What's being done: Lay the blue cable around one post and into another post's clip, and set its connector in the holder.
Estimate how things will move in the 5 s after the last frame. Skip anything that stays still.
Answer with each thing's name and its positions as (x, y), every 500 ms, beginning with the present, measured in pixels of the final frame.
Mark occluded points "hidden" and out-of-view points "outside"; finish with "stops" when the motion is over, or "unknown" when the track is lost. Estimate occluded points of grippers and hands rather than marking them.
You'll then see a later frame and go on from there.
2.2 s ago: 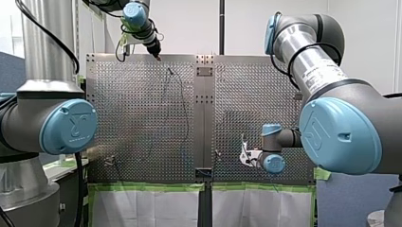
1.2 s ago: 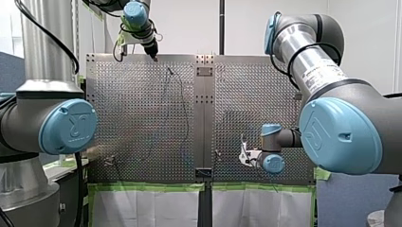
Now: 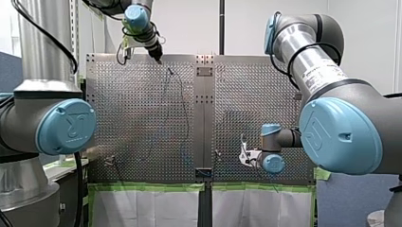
robot's left gripper: (160, 56) (172, 68) (179, 93) (185, 119) (180, 144) (185, 157) (193, 162) (198, 156) (209, 154) (210, 160) (207, 162)
robot's right gripper: (257, 155) (259, 156) (260, 158) (255, 146) (247, 143) (241, 140) (238, 138) (237, 137) stops

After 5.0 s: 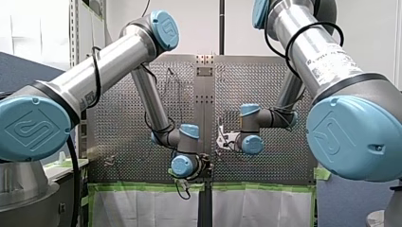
robot's left gripper: (207, 162) (206, 155) (204, 155) (207, 152) (207, 162) (206, 159) (209, 156) (210, 159) (208, 160) (208, 157) (209, 155)
robot's right gripper: (234, 138) (234, 138) (237, 139) (246, 150) (252, 152) (254, 156) (257, 154) (257, 157) (257, 159) (258, 157) (259, 156)

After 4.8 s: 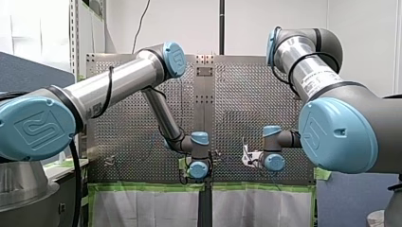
robot's left gripper: (209, 156) (209, 154) (207, 156) (209, 159) (208, 158) (210, 159) (215, 158) (214, 158) (214, 158) (206, 152) (196, 139)

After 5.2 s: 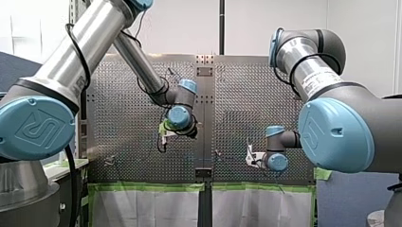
blue cable: (187, 153) (187, 153) (187, 153) (187, 153) (187, 153) (187, 153) (187, 153) (187, 153) (190, 153) (194, 154) (199, 154)
robot's left gripper: (194, 132) (190, 114) (177, 96) (168, 77) (173, 85) (169, 86) (164, 91) (162, 94) stops
robot's right gripper: (263, 158) (263, 158) (264, 158) (264, 159) (264, 159) (264, 159) (264, 159) (264, 159) (264, 156) (272, 149) (273, 133)

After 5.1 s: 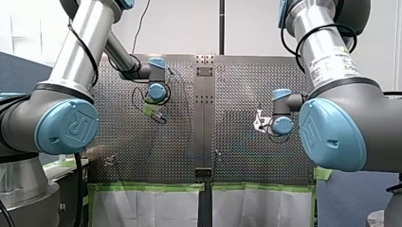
blue cable: (200, 154) (212, 154) (218, 152) (219, 151) (220, 151) stops
robot's right gripper: (273, 128) (278, 108) (282, 95) (287, 95) (299, 101) (302, 97) (300, 99) (298, 99) (300, 98) stops

